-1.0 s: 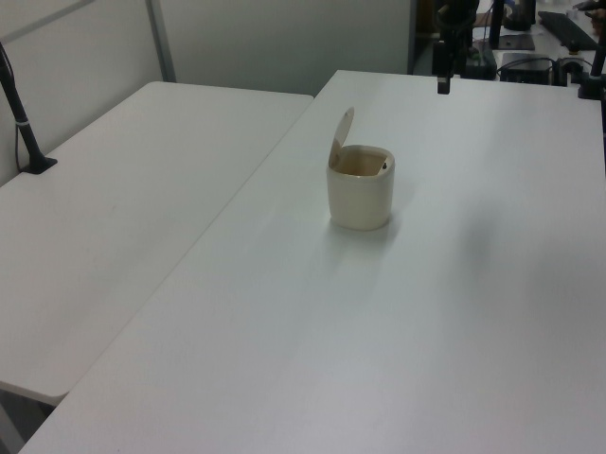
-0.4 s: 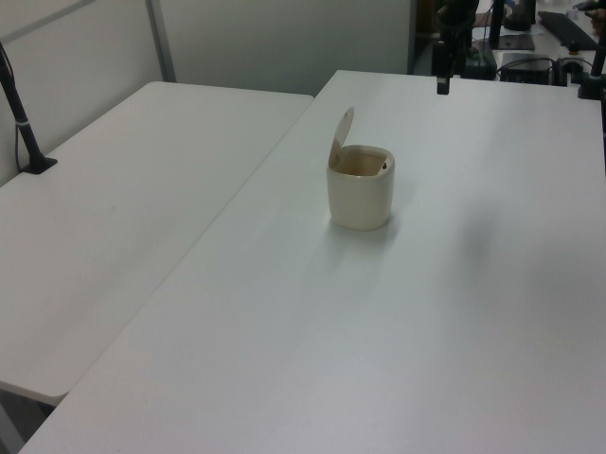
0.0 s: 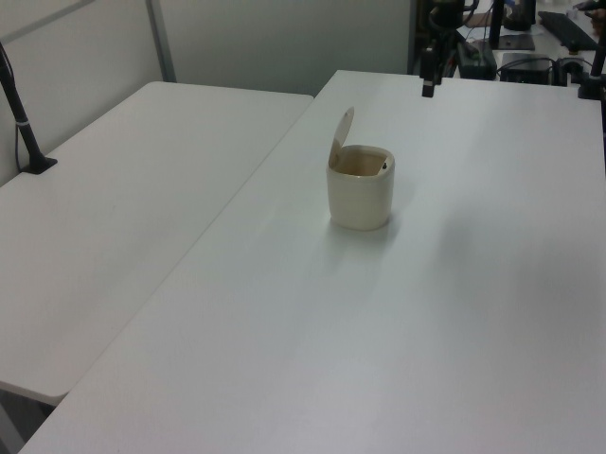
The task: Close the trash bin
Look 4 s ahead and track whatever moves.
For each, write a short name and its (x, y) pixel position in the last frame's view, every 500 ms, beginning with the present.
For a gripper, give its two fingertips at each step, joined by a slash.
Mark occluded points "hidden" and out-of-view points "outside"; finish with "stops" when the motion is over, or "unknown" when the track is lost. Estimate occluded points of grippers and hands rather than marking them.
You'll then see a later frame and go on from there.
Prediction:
cream trash bin lid: (342, 137) (342, 137) (342, 137) (348, 142) (356, 154) (359, 160) stops
gripper: (435, 85)/(427, 97) (364, 95)/(364, 95) (333, 102)/(333, 102) (351, 127)/(351, 127) (366, 151)/(366, 151) (367, 162)/(367, 162) (369, 161)/(369, 161) (431, 110)/(430, 118) (462, 76)/(454, 93)

